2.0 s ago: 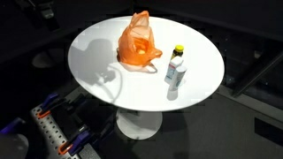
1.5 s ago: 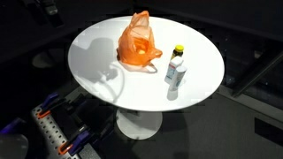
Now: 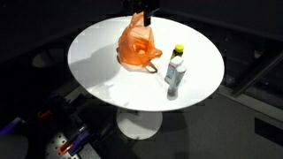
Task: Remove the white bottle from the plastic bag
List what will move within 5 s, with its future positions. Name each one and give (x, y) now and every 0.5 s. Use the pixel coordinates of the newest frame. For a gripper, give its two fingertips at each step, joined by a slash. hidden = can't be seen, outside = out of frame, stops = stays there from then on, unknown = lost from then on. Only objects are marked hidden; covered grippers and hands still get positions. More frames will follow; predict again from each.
orange plastic bag: (137, 43) (137, 43) (137, 43) (137, 43) (137, 43) (136, 43) (132, 42) (128, 43) stops
gripper: (146, 27)/(129, 17) (159, 31)/(140, 22) (162, 35)/(144, 26) (163, 44)/(147, 36) (155, 48)/(140, 41) (148, 49)/(134, 43) (138, 50)/(125, 43) (131, 51)/(118, 43) (131, 44)/(117, 35) (129, 43)/(115, 34) (124, 41)/(111, 33)

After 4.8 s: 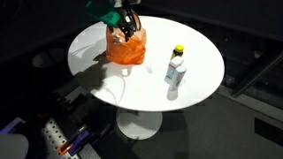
white bottle with orange label: (119, 46) (119, 45) (119, 45) (121, 43) (125, 34) (128, 27) (132, 34) (136, 40) (142, 55) (146, 68) (148, 74)
gripper: (126, 41)/(112, 33) (124, 42)/(110, 34) (123, 44)/(111, 38) (123, 39)/(116, 37) (128, 29)/(121, 27) (130, 19)/(122, 17) (125, 17)/(116, 14) (135, 29)/(127, 25) (148, 51)/(141, 46) (149, 67)/(143, 61) (151, 70)/(145, 64)

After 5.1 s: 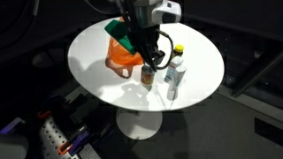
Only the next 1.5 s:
gripper: (152, 70)/(146, 64) (156, 71)/(144, 61) (149, 65)/(135, 53) (138, 56)/(124, 45)

